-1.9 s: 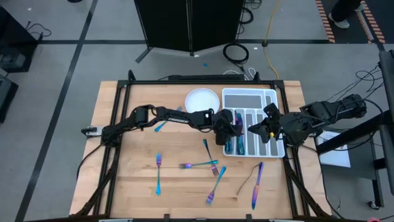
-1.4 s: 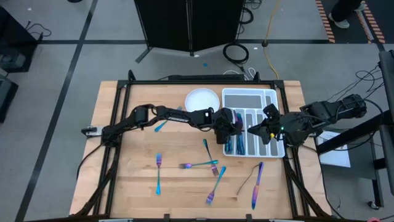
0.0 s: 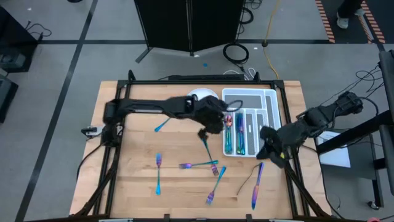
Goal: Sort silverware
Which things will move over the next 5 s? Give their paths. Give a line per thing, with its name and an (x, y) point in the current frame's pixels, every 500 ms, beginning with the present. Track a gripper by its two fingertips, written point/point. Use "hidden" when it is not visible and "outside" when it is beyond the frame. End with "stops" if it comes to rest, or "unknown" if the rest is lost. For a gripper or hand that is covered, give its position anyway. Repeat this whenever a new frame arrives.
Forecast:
iridescent knife: (257, 186) (257, 186) (254, 187) (247, 187) (236, 181) (236, 176) (240, 174) stops
iridescent fork: (247, 179) (247, 179) (245, 177) (244, 176) hidden (236, 169) stops
robot's left gripper: (229, 124)/(225, 129) (198, 146)/(195, 152) (195, 150)/(193, 156) (193, 154)/(192, 161) (192, 156)/(191, 163) (194, 154)/(194, 161) (226, 161)/(227, 168) (232, 164)/(233, 170) (231, 165)/(232, 170) (234, 168)/(234, 174) (236, 170)/(236, 176)
robot's right gripper: (257, 158)/(257, 157) (263, 184)/(264, 182) (258, 193)/(258, 192) (246, 196)/(247, 195) (228, 189)/(229, 189) (225, 181)/(225, 181) (252, 171)/(252, 171) (257, 170)/(257, 170) stops

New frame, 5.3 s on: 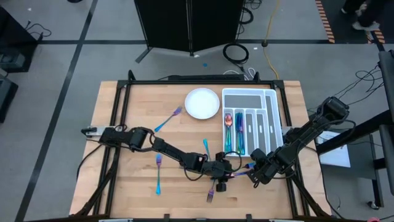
iridescent knife: (239, 174) (239, 174) (239, 175) (237, 177) (234, 178) (230, 179) (231, 180) (236, 177) (238, 151) (239, 134) (241, 130)
iridescent fork: (214, 183) (214, 183) (213, 181) (212, 181) (211, 183) (213, 180) (218, 167) stops
robot's left gripper: (234, 172)/(235, 178) (232, 174)/(231, 181) (231, 175)/(231, 178) (235, 177)/(235, 179) (233, 177)/(233, 179) (233, 179)/(233, 181) (236, 179)/(236, 181) (241, 169)/(241, 172) (225, 116)/(225, 119) (177, 88)/(178, 91) (168, 98)/(168, 101)
robot's right gripper: (257, 171)/(257, 171) (256, 171)/(256, 171) (253, 174)/(253, 174) (245, 175)/(245, 175) (241, 182)/(241, 177) (240, 185)/(241, 179) (242, 184)/(242, 183) (249, 187)/(249, 186) (246, 163)/(247, 162) (239, 138)/(240, 138) (238, 138)/(238, 138)

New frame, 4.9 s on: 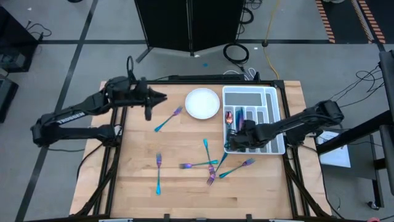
iridescent fork: (169, 119) (169, 119) (169, 119) (169, 119) (169, 119) (169, 117) (169, 117) (169, 117) (169, 117) (168, 120) (198, 120)
robot's left gripper: (167, 96)/(168, 98) (169, 101)/(169, 103) (171, 100)/(171, 102) (166, 106)/(167, 108) (171, 116)/(172, 117) (172, 115)/(173, 117) (172, 113)/(174, 115) (171, 113)/(173, 117) (171, 116)/(171, 117) (171, 119)/(171, 119) (200, 117)/(200, 117)
robot's right gripper: (239, 137)/(239, 137) (240, 140)/(241, 140) (239, 139)/(243, 139) (236, 135)/(242, 135) (235, 127)/(240, 127) (235, 128)/(240, 127) (236, 128)/(240, 127) (236, 129)/(240, 128) (236, 129)/(240, 128) (236, 132)/(240, 131) (237, 127)/(241, 125)

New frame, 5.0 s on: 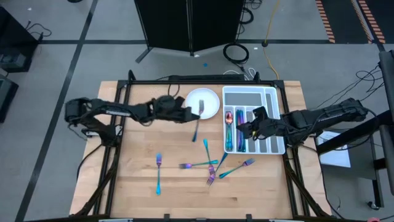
iridescent fork: (198, 120) (235, 125) (249, 128) (249, 126) (251, 125) (251, 128) stops
robot's left gripper: (200, 117)/(200, 117) (234, 119)/(234, 119) (251, 124)/(251, 124) (249, 121)/(249, 121) (250, 120)/(251, 120) (250, 124)/(251, 124) (259, 124)/(259, 124) (227, 119)/(228, 121) (189, 135)/(189, 136) (152, 157)/(153, 157) (153, 170)/(155, 171)
robot's right gripper: (237, 127)/(241, 125) (242, 119)/(245, 117) (247, 116)/(249, 114) (247, 117)/(250, 115) (247, 119)/(249, 116) (247, 118)/(249, 116) (246, 119)/(249, 116) (246, 121)/(247, 118) (240, 125)/(241, 121) (230, 131)/(232, 127) (224, 132)/(227, 129)

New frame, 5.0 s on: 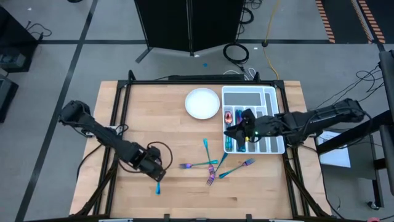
iridescent fork: (158, 174) (158, 174) (158, 174) (173, 163) (188, 151) (214, 131) (245, 125) (255, 125) (251, 126) (250, 128) (249, 129)
robot's left gripper: (153, 170)/(155, 171) (156, 170)/(159, 171) (159, 171)/(161, 172) (160, 170)/(160, 170) (176, 159)/(176, 159) (217, 126)/(217, 126) (248, 125)/(248, 125) (256, 123)/(256, 123) (251, 125)/(251, 125) (250, 125)/(251, 124) (253, 122)/(255, 121)
robot's right gripper: (224, 132)/(227, 129) (225, 138)/(227, 135) (228, 141)/(230, 137) (228, 141)/(230, 137) (229, 140)/(231, 136) (240, 128)/(242, 125) (242, 125)/(243, 122) (246, 124)/(246, 120) stops

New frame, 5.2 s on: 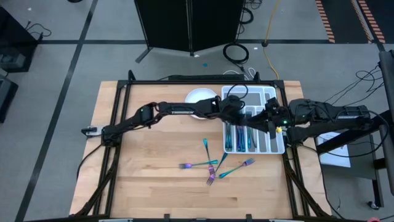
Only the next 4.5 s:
robot's left gripper: (248, 123)/(250, 124) (225, 126)/(226, 128) (210, 102)/(212, 105) (207, 101)/(209, 103) (206, 102)/(208, 105) (206, 102)/(208, 105) (208, 107)/(209, 110) (207, 110)/(208, 113) stops
robot's right gripper: (247, 124)/(247, 121) (251, 126)/(254, 123) (254, 133)/(257, 130) (252, 138)/(255, 135) (253, 140)/(255, 139) (258, 139)/(258, 139) (268, 132)/(268, 132) (266, 130)/(266, 130) (261, 132)/(261, 132) (252, 139)/(256, 137)

